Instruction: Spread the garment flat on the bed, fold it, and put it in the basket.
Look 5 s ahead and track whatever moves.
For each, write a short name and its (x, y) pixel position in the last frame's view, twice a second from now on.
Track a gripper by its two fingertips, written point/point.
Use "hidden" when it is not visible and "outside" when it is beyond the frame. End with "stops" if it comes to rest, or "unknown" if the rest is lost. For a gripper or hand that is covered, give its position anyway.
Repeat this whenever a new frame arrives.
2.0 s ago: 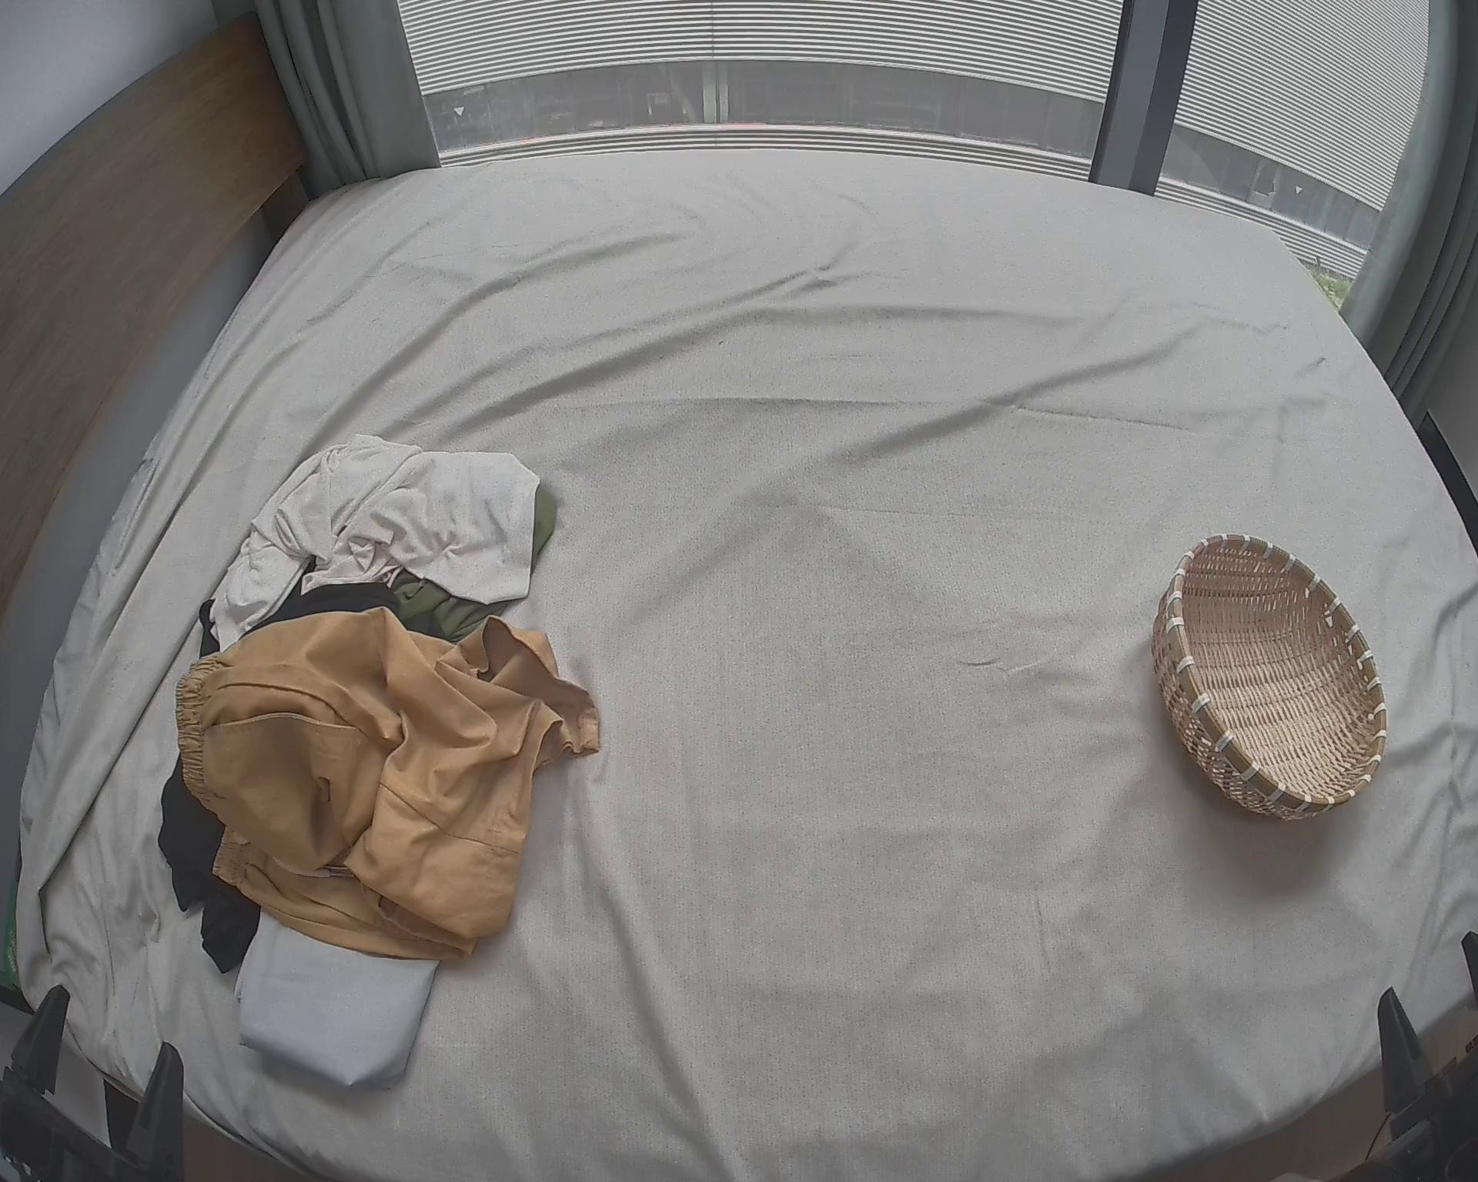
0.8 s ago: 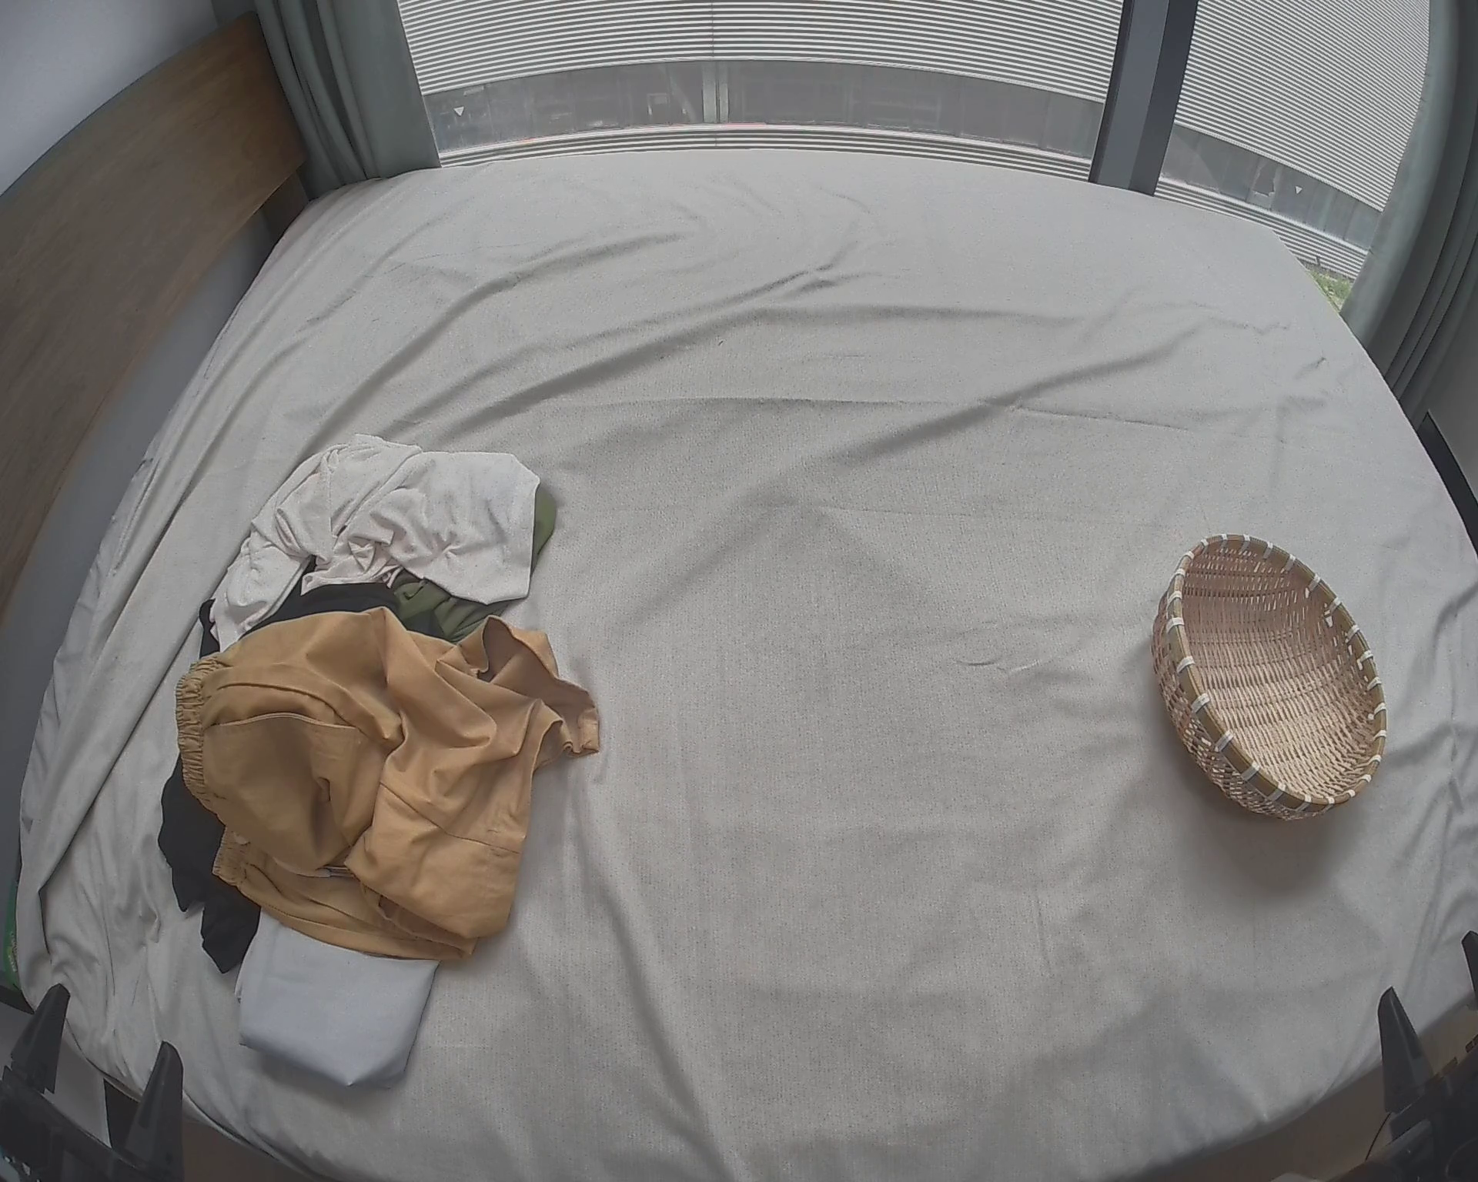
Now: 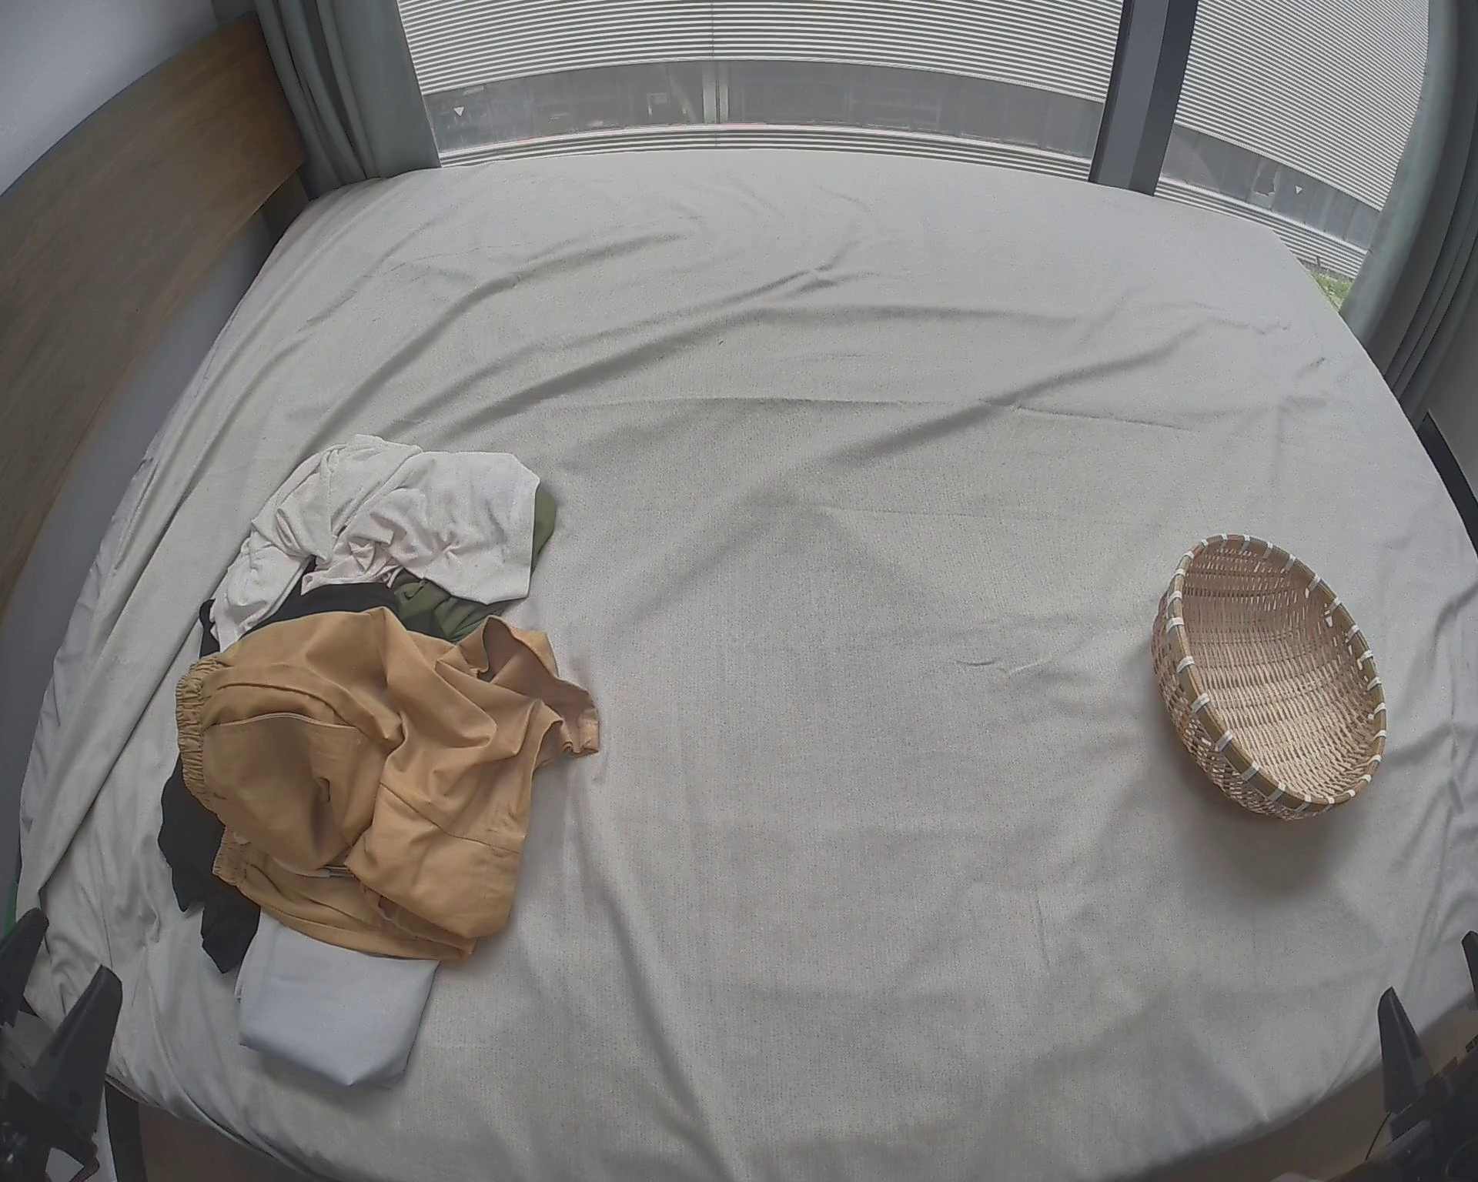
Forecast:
tan drawstring shorts: (374, 773) (374, 773) (374, 773) (374, 773) (374, 773) (374, 773) (374, 773) (374, 773) (383, 777) (414, 790) (457, 808)
robot's left gripper: (46, 908)/(109, 965) (153, 896)/(208, 922) (250, 887)/(323, 880) (308, 899)/(391, 881) (353, 916)/(437, 897) (389, 941)/(472, 924) (405, 939)/(486, 921) (420, 913)/(497, 893) (478, 910)/(483, 909) (548, 919)/(553, 918) (599, 910)/(605, 910)

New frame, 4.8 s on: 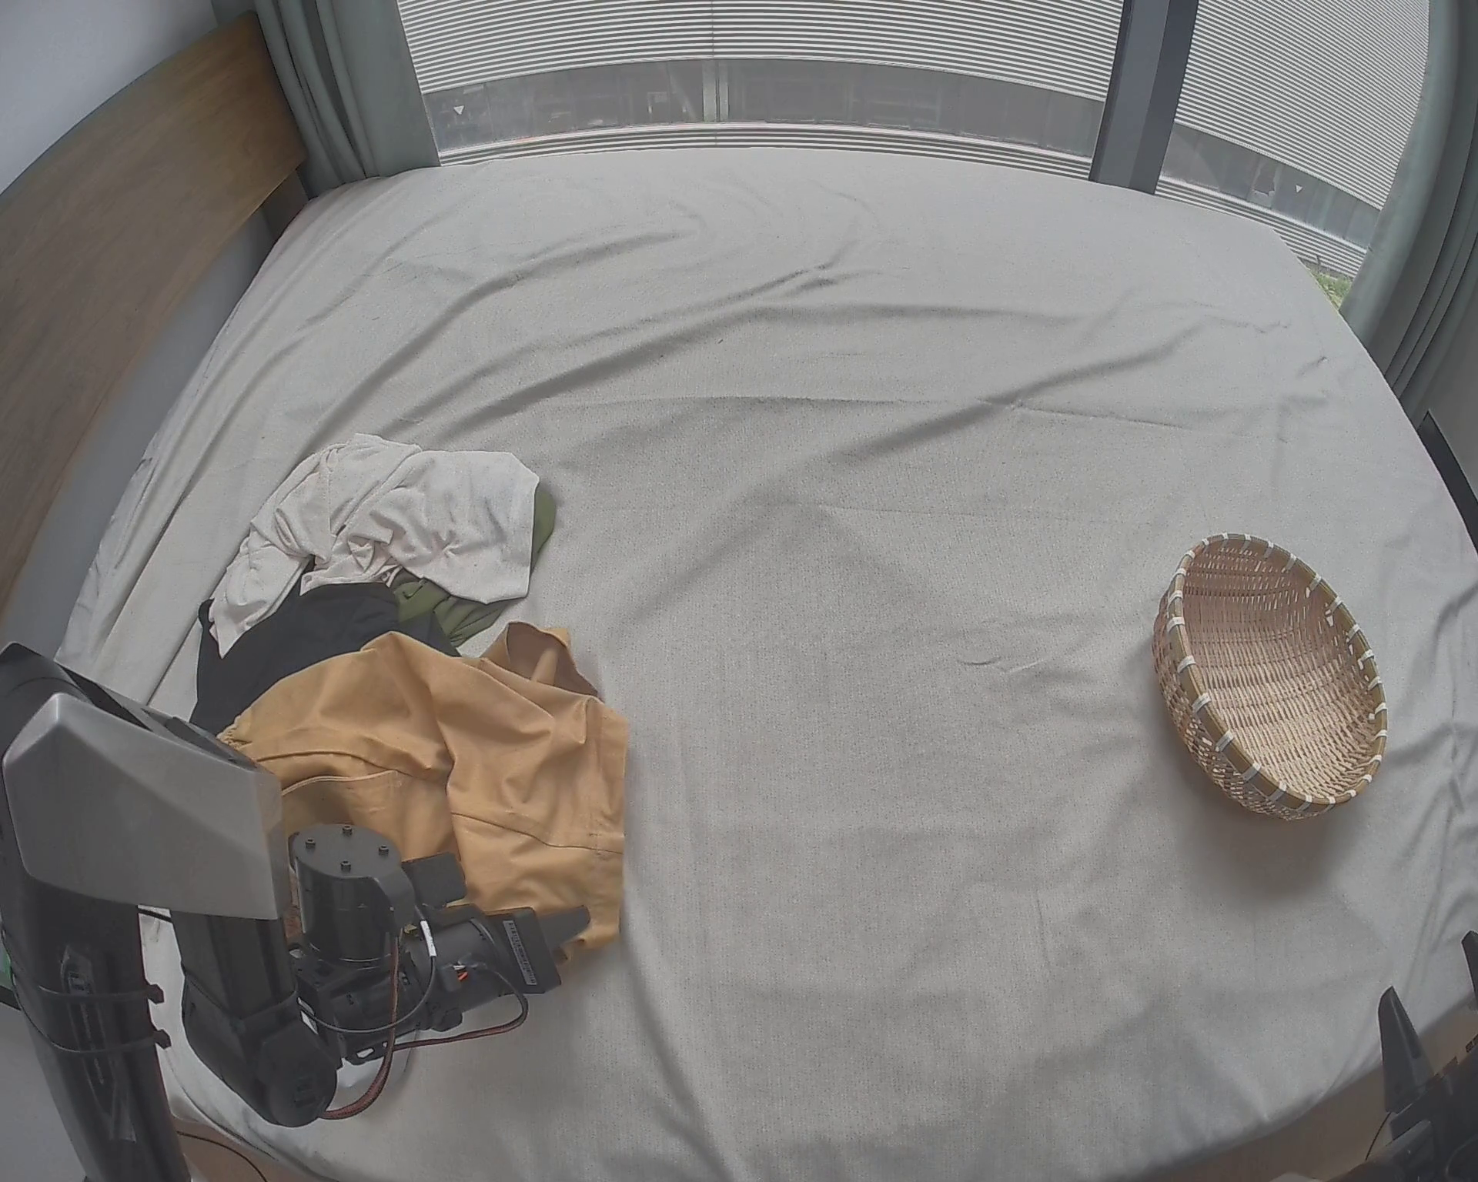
tan drawstring shorts: (439, 801) (483, 818) (531, 829) (580, 838) (629, 846) (684, 854) (727, 867) (743, 883) stops
robot's left gripper: (582, 915)/(588, 915) (638, 901)/(644, 901) (706, 901)/(713, 901) (761, 904)/(768, 904) (815, 906)/(822, 906) (876, 902)/(883, 903) (931, 928)/(938, 929) (937, 946)/(952, 948) (875, 967)/(982, 988) (853, 972)/(963, 996) (809, 946)/(925, 964)

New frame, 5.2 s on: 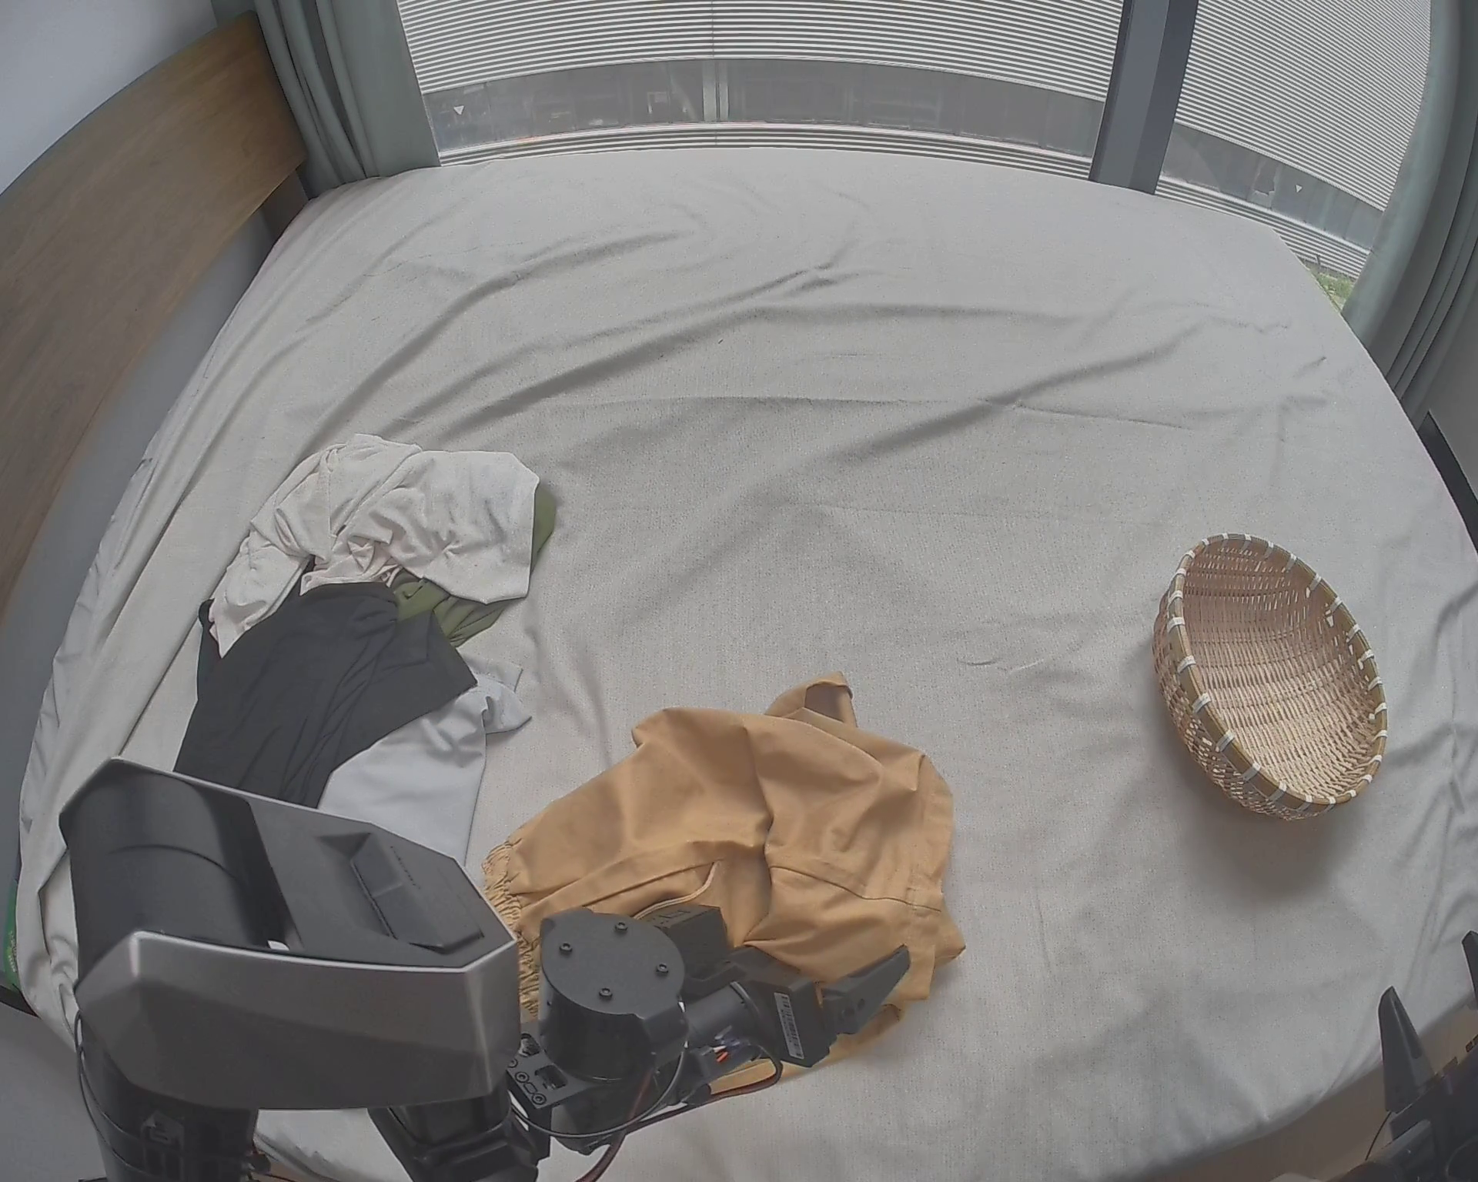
robot's left gripper: (782, 939)/(897, 953) (740, 902)/(858, 909) (668, 867)/(784, 867) (628, 867)/(746, 875) (495, 853)/(594, 847) (448, 903)/(547, 887) (450, 935)/(547, 916) (499, 925)/(593, 898) (527, 891)/(616, 856) (542, 862)/(627, 828) (571, 873)/(629, 854)

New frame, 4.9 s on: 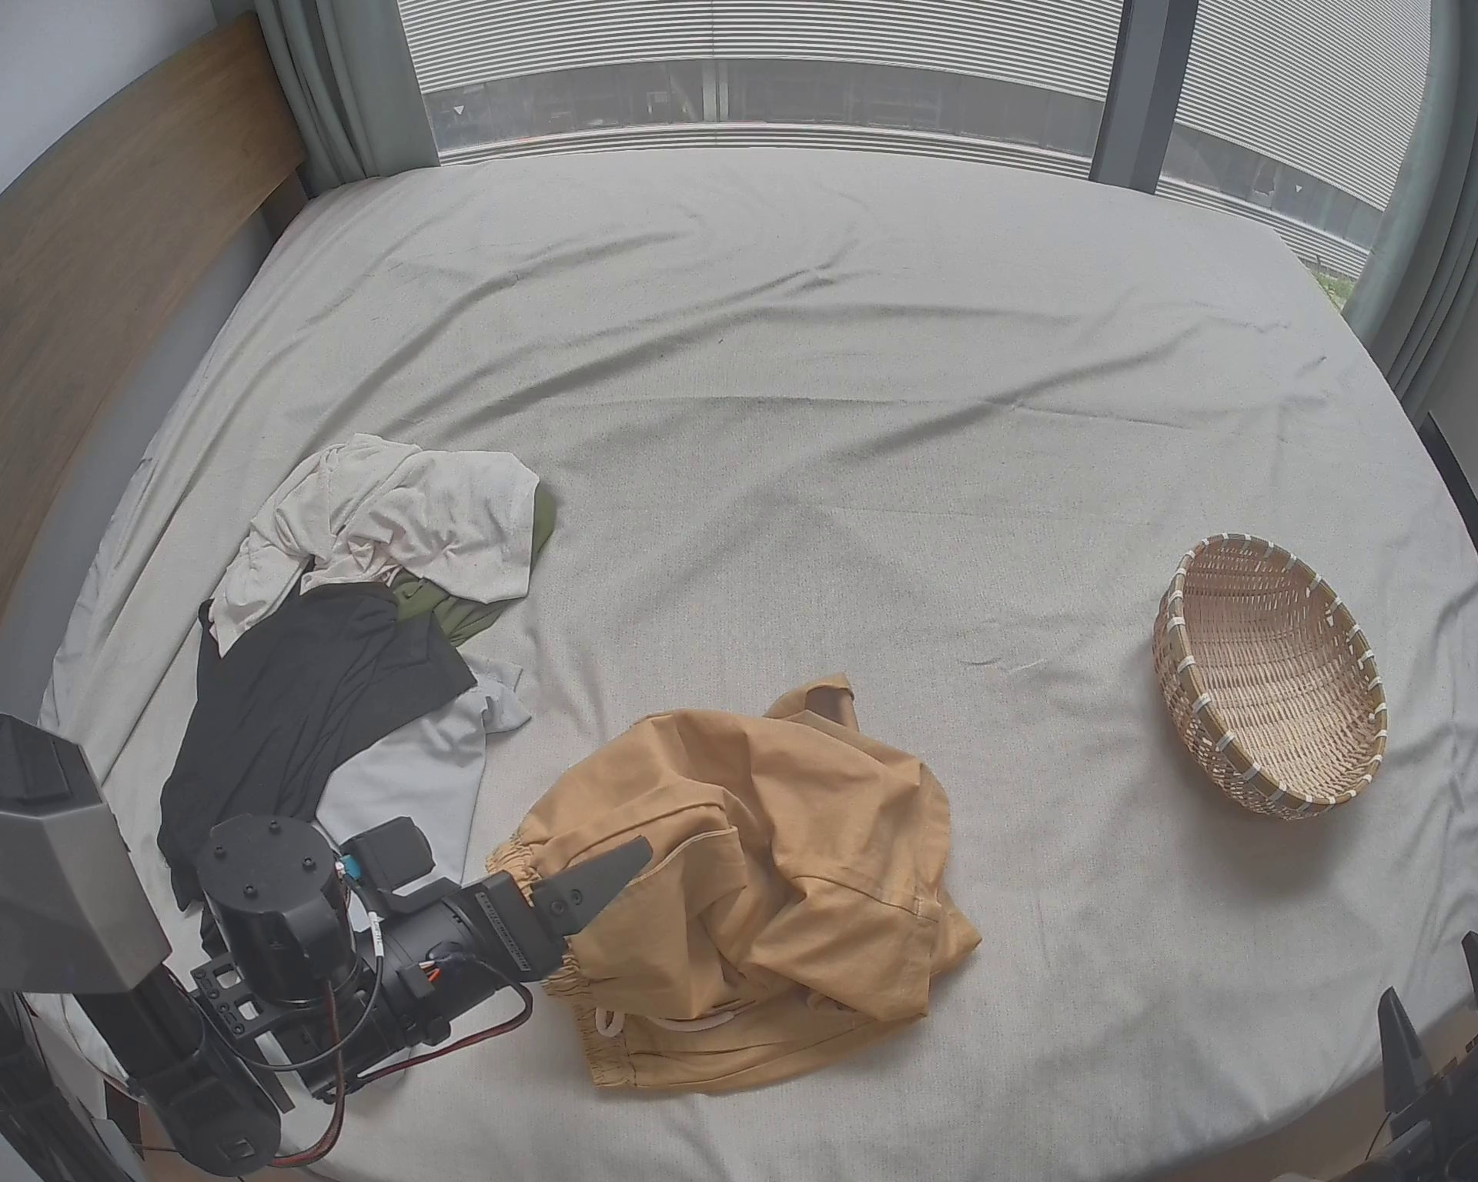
robot's left gripper: (560, 876)/(643, 849) (589, 850)/(594, 849) (593, 764)/(598, 763) (570, 708)/(574, 707) (556, 697)/(560, 696) (553, 697)/(557, 696) (556, 699)/(560, 698) (557, 704)/(561, 703) stops
robot's right gripper: (1395, 984)/(1471, 932) (1395, 984)/(1471, 932) (1394, 984)/(1471, 932) (1394, 985)/(1471, 931) (1394, 985)/(1472, 930) outside (1451, 769)/(1449, 729) (1308, 738)/(1316, 702) (1136, 814)/(1180, 781) (1037, 836)/(1089, 822) (953, 869)/(1017, 859)

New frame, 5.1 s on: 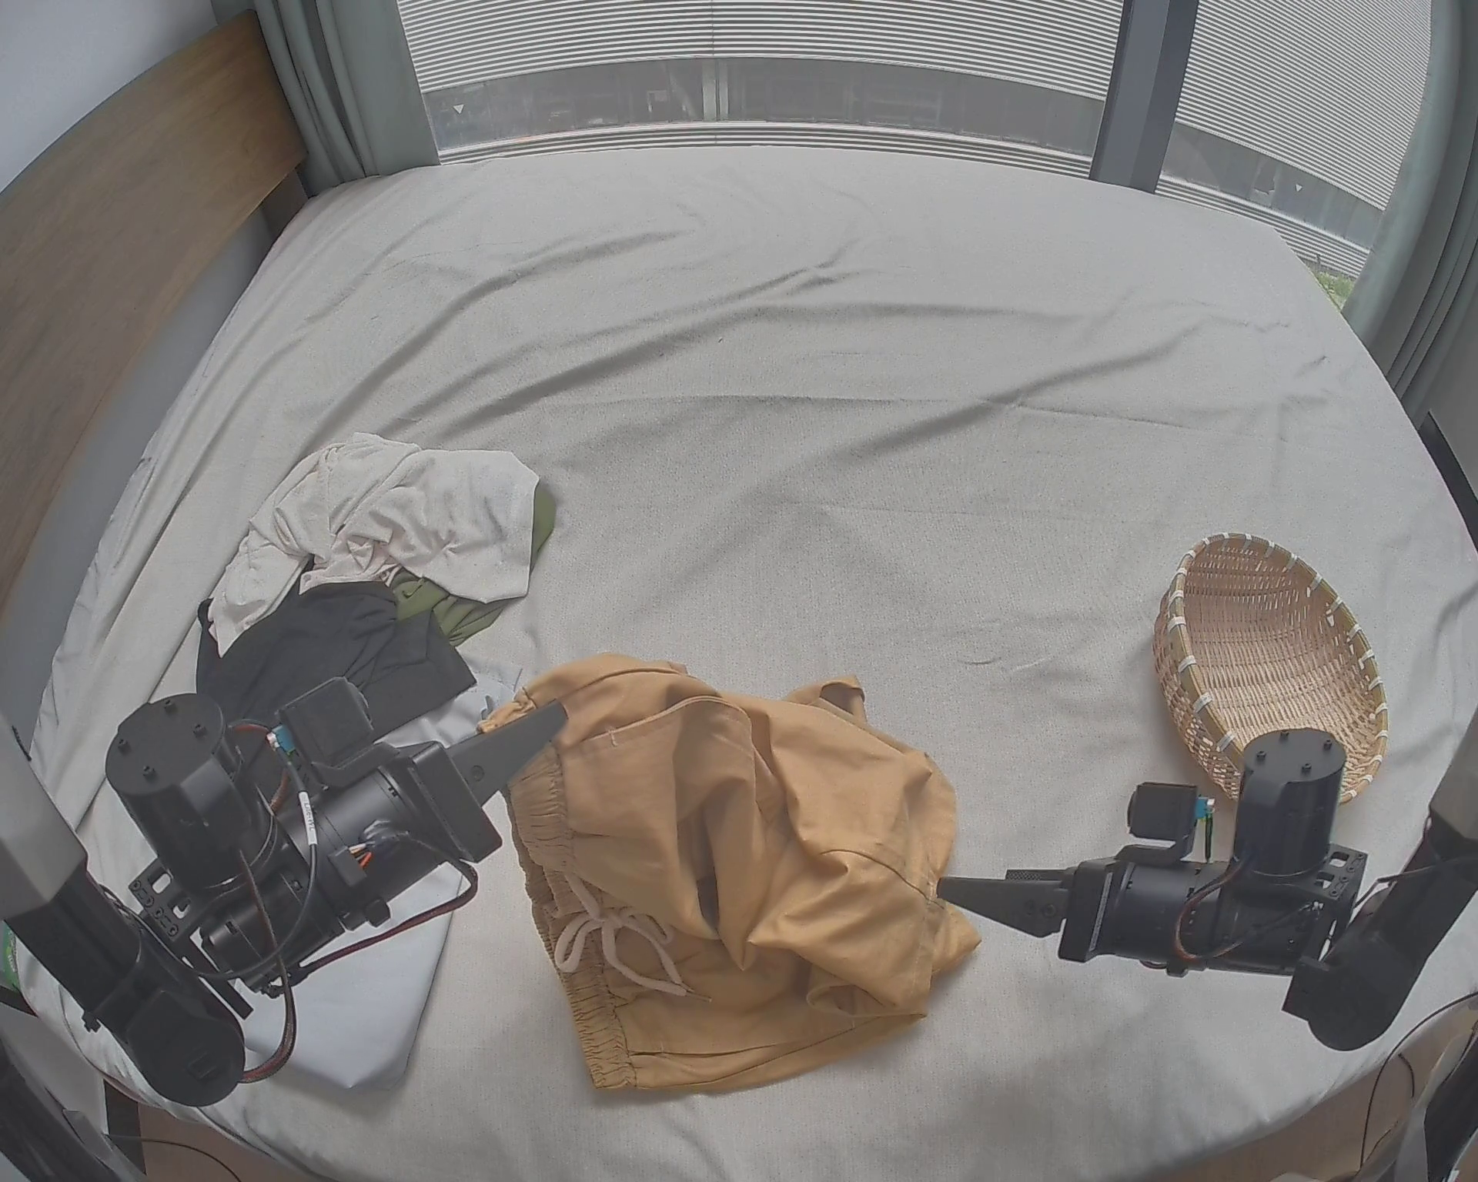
robot's right gripper: (939, 882)/(1007, 873) (892, 907)/(966, 899) (856, 886)/(928, 880) (855, 887)/(922, 876) (885, 856)/(947, 852) (873, 855)/(932, 859) (916, 854)/(921, 855) (981, 806)/(984, 807) (958, 812)/(961, 813) (907, 821)/(957, 832) (890, 813)/(941, 824)

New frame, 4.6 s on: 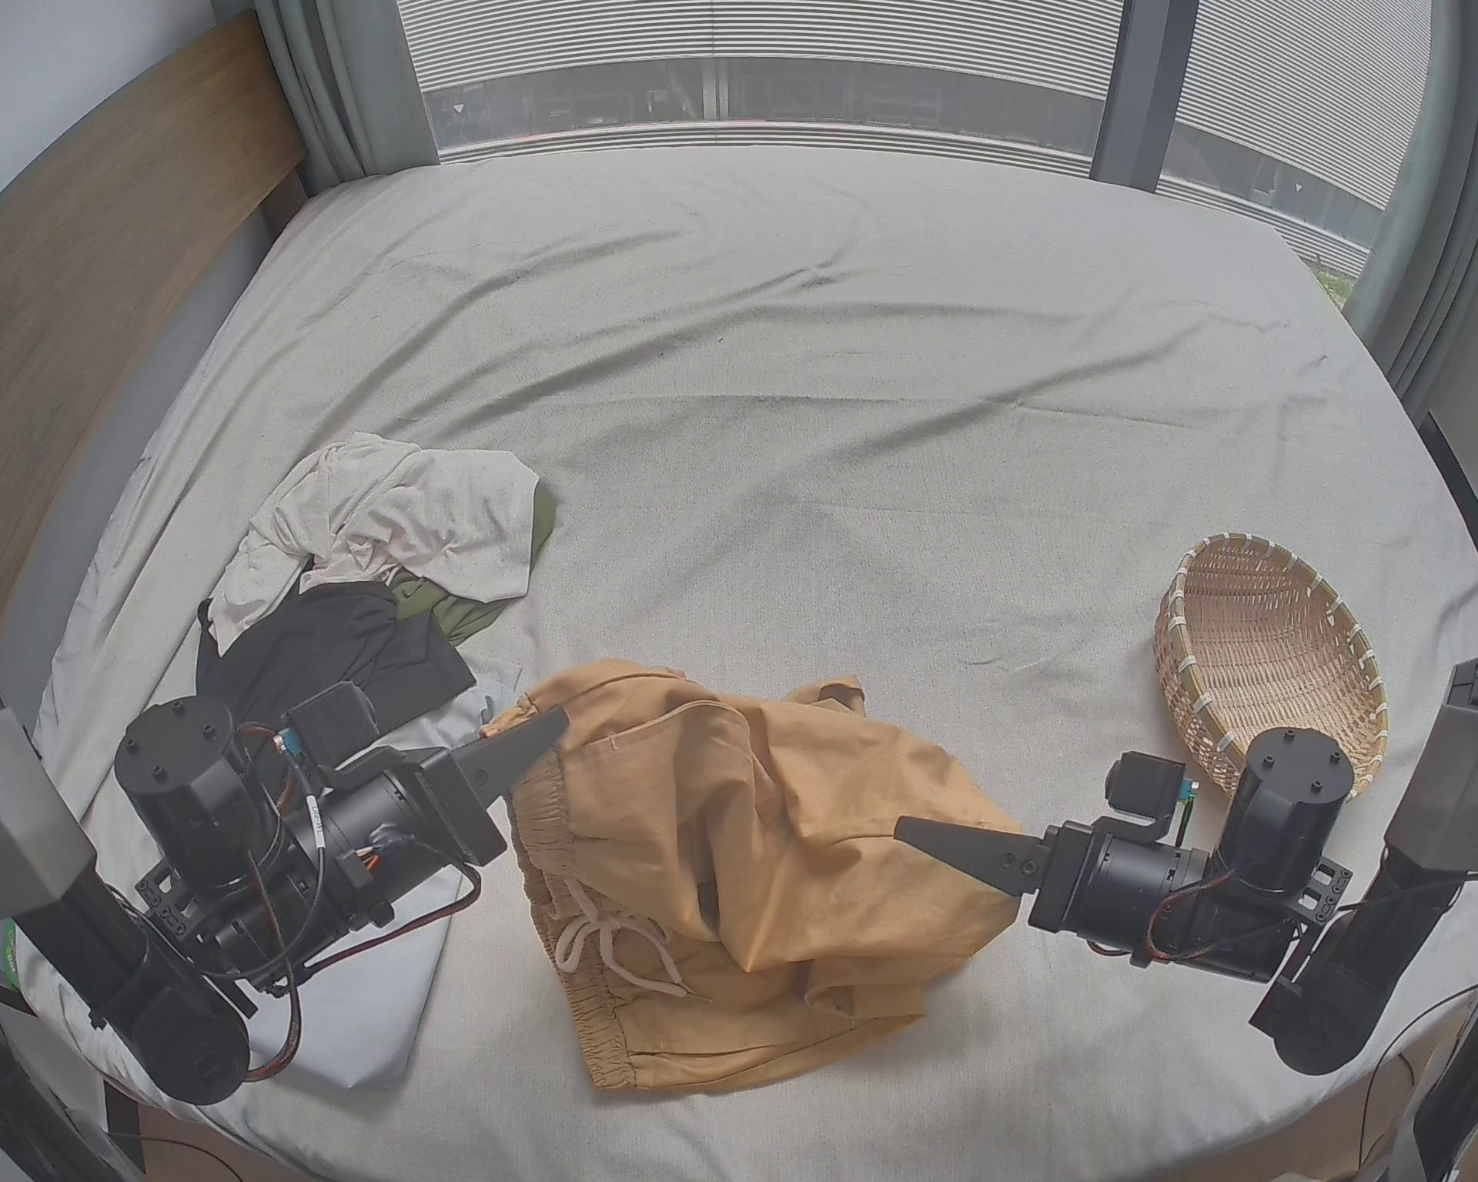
tan drawstring shorts: (741, 866) (741, 867) (741, 868) (743, 863) (744, 859) (746, 854) (754, 834) (756, 810) (763, 796) (775, 775) (782, 762)
robot's left gripper: (556, 716)/(560, 716) (560, 723)/(565, 722) (562, 724)/(567, 724) (562, 721)/(566, 720) (561, 717)/(566, 717) (560, 702)/(565, 702) (555, 680)/(559, 680) (529, 632)/(533, 631) (515, 630)/(519, 628) (486, 621)/(490, 619) (480, 610)/(484, 608)
robot's right gripper: (902, 818)/(953, 829) (888, 813)/(939, 823) (881, 806)/(933, 817) (857, 807)/(911, 817) (885, 815)/(887, 815) (939, 734)/(941, 735) (990, 697)/(992, 698) (1034, 665)/(1035, 665) (1095, 626)/(1096, 627) (1157, 593)/(1158, 594) (1183, 583)/(1185, 584)

